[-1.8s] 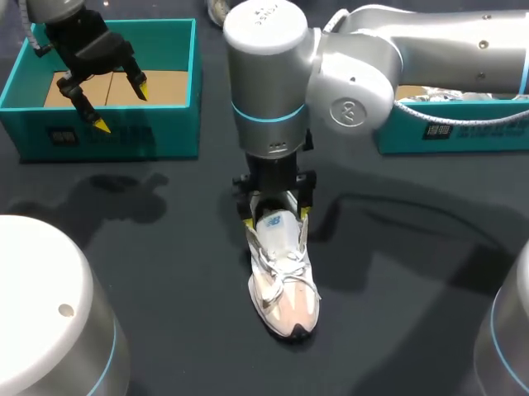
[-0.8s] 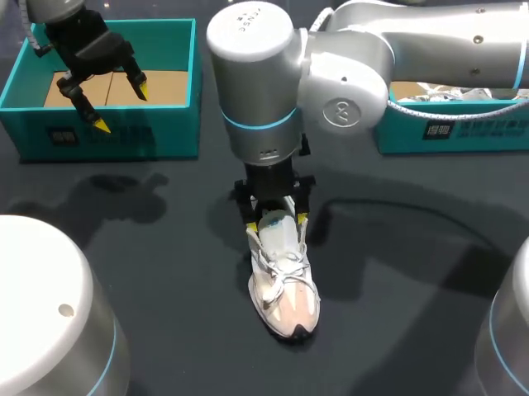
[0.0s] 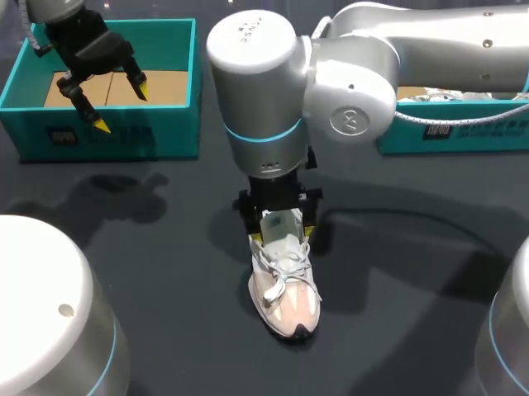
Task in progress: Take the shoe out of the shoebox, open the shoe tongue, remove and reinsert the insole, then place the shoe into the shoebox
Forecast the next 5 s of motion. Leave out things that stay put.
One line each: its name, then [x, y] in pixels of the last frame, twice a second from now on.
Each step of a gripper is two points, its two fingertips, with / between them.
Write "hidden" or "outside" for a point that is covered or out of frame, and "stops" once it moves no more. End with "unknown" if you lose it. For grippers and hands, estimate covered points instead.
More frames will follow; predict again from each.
robot's right gripper: [262, 240]/[301, 235] [269, 256]/[309, 254] [276, 243]/[291, 240] [271, 231]/[282, 228] [271, 227]/[283, 224] [270, 225]/[284, 221] [264, 201]/[278, 192] [245, 212]/[267, 174] [256, 194]/[255, 153] [264, 194]/[256, 157] [269, 203]/[262, 167]

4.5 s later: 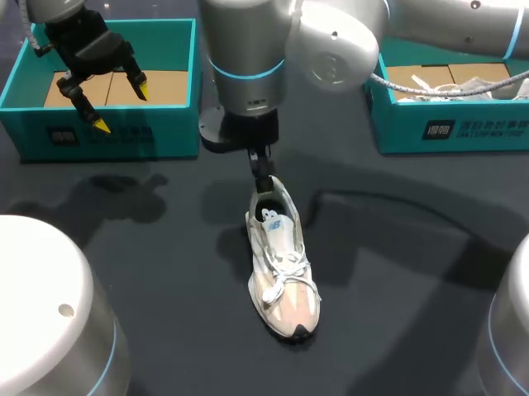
white and pink sneaker: [282, 261] [282, 261] [282, 261] [281, 263] [259, 267] [315, 200] [371, 133] [436, 72] [494, 23] [502, 10] [515, 10]
robot's right gripper: [264, 194]/[256, 157] [269, 203]/[262, 167] [269, 210]/[263, 176] [262, 208]/[261, 195] [263, 203]/[263, 197] [278, 165]/[276, 158] [338, 82]/[335, 75] [421, 10]/[417, 3] outside outside outside

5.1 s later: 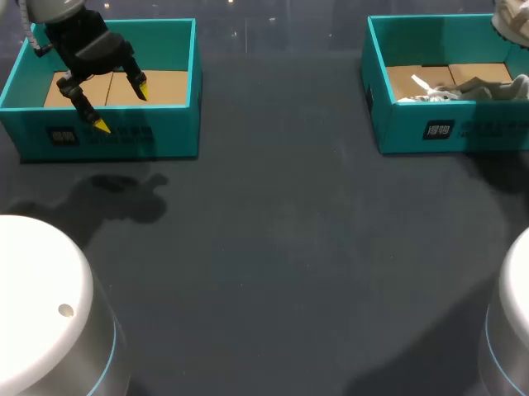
white and pink sneaker: [518, 10] [517, 16] [509, 21] [498, 12] [474, 3] [466, 4] [459, 10] [456, 17] [456, 21] [454, 25] [453, 32]
robot's right gripper: outside outside outside outside outside outside [523, 1]/outside [524, 3]/outside [521, 11]/[527, 8] [520, 12]/[527, 9] [517, 21]/[525, 18]

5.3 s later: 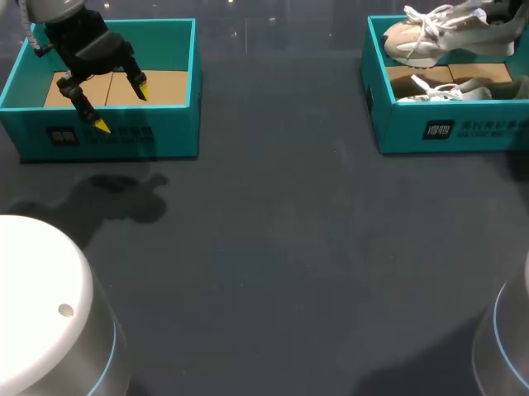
white and pink sneaker: [454, 35] [453, 41] [452, 47] [451, 52] [448, 58] [446, 64] stops
robot's left gripper: [141, 102]/[109, 131] [141, 102]/[109, 131] [141, 102]/[109, 131] [141, 102]/[109, 131] [141, 102]/[109, 131] [141, 102]/[109, 131] [141, 102]/[109, 131] [141, 102]/[109, 131] [141, 102]/[109, 131] [141, 102]/[109, 131] [139, 92]/[110, 123]
robot's right gripper: [520, 22]/[527, 20] [519, 23]/[527, 20] [513, 34]/[520, 32] [509, 47]/[516, 45] [503, 55]/[510, 53] [497, 63]/[504, 62] [496, 67]/[503, 66] [493, 65]/[511, 61] [482, 56]/[518, 49] [476, 34]/[512, 27] [468, 27]/[506, 19]

